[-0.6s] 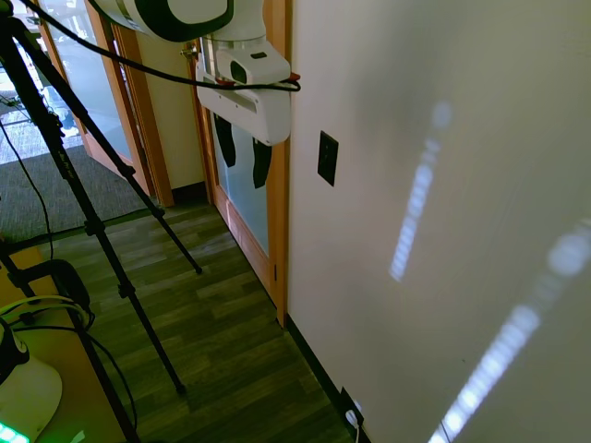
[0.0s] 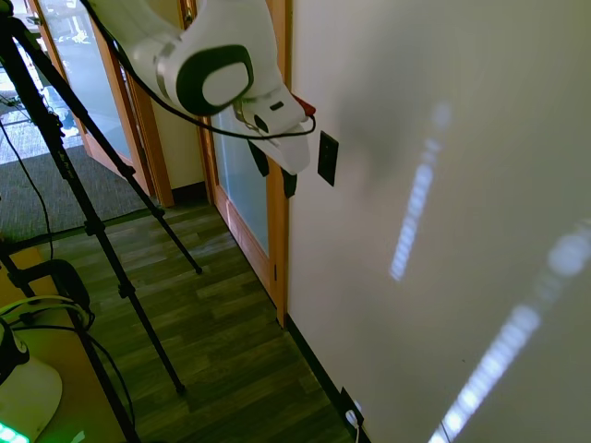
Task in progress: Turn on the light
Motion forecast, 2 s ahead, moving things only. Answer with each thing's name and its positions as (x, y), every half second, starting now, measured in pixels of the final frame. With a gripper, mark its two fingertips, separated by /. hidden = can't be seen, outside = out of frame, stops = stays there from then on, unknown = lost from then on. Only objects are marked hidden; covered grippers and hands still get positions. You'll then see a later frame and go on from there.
robot gripper: (265, 176)/(288, 197) (301, 159)/(321, 177) (311, 162)/(328, 178) (318, 166)/(327, 174) (324, 169)/(327, 172)

